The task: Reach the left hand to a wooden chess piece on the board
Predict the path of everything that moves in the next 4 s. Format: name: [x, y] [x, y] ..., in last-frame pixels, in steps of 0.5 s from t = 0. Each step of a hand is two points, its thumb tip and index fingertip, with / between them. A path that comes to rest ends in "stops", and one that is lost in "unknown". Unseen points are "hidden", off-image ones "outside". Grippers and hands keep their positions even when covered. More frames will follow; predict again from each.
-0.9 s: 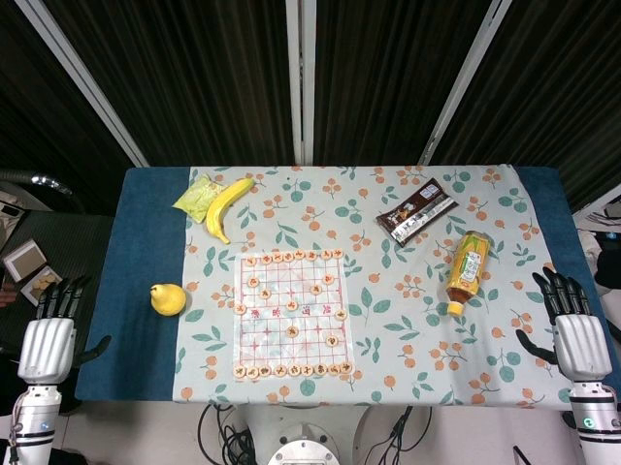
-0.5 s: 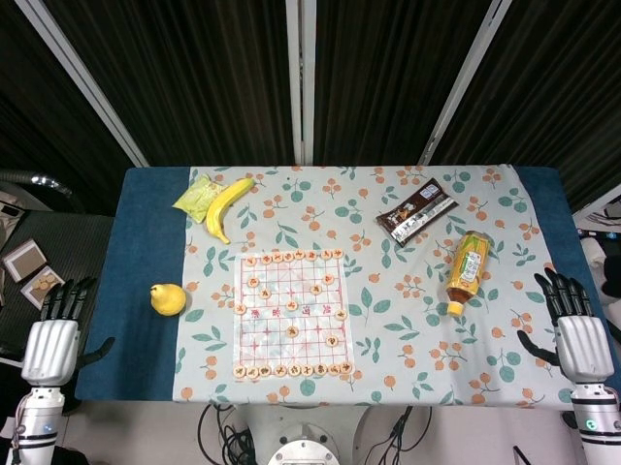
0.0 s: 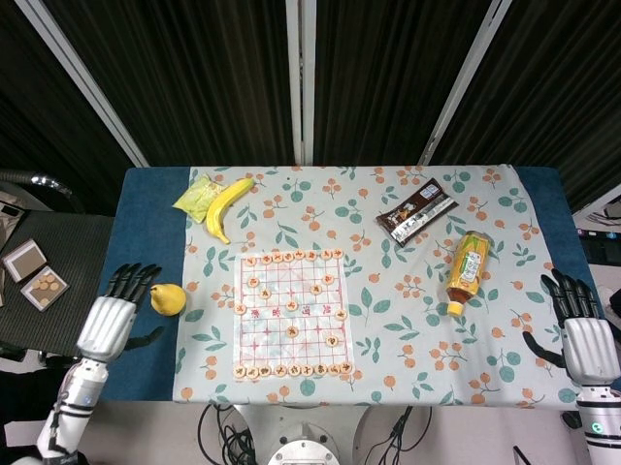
round wooden chess piece: [265, 294] [265, 294] [265, 294] [265, 294] [266, 296] [270, 289] [267, 280] stops
left hand: [162, 328]/[160, 268] [244, 320]/[260, 272] [253, 310]/[266, 278] [260, 304]/[266, 285] [262, 302]/[266, 289] [266, 294]/[270, 282] [264, 285]/[267, 273] [260, 286]/[269, 264] [257, 303]/[271, 264]
right hand: [525, 333]/[542, 276] [529, 333]/[549, 276] [531, 334]/[552, 277] stops

